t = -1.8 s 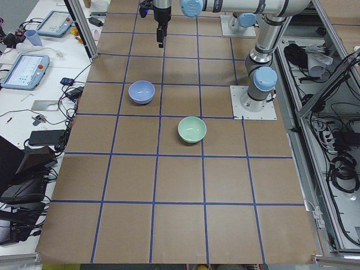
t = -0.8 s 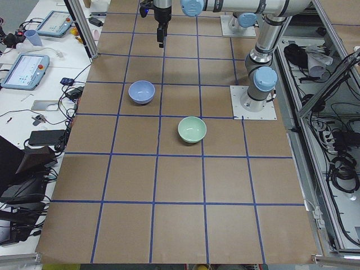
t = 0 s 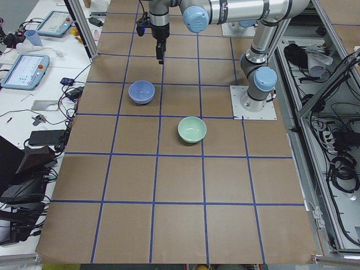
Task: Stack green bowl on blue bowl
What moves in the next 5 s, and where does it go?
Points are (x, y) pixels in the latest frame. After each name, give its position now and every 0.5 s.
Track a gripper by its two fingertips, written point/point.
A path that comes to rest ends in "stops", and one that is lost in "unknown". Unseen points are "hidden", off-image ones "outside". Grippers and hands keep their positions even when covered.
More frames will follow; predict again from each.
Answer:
robot's left gripper: (162, 66)/(164, 53) (168, 91)/(170, 77) (174, 118)/(177, 102) (178, 139)/(181, 124) (183, 146)/(186, 131) (188, 149)/(190, 133) (191, 148)/(193, 133) (193, 150)/(195, 135) (193, 151)/(195, 137) (194, 148)/(195, 141) (194, 147)/(194, 143)

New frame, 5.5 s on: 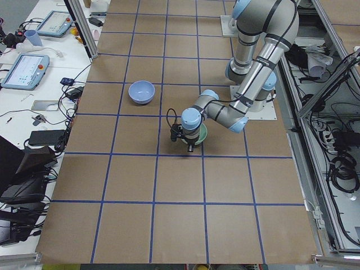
green bowl: (193, 132) (188, 126) (182, 121) (177, 115) (164, 101) (156, 94) (149, 88) (142, 83) (140, 82) (139, 83) (140, 85)
robot's left gripper: (192, 147)/(192, 145) (190, 146)/(191, 144) (185, 139)/(185, 137) (175, 130)/(175, 128) (164, 115)/(164, 113) (152, 101)/(152, 99) (146, 94)/(146, 93) (143, 94)/(143, 93) stops

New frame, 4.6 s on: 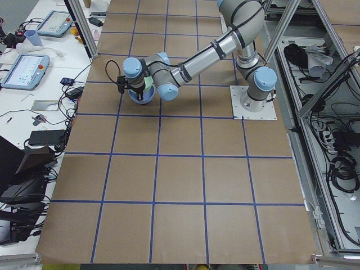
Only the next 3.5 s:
robot's left gripper: (142, 96)/(142, 94) (142, 97)/(142, 94) (143, 100)/(142, 88) (146, 95)/(145, 80) (154, 70)/(156, 58) (162, 50)/(164, 39) (164, 46)/(167, 35) (166, 45)/(169, 34)

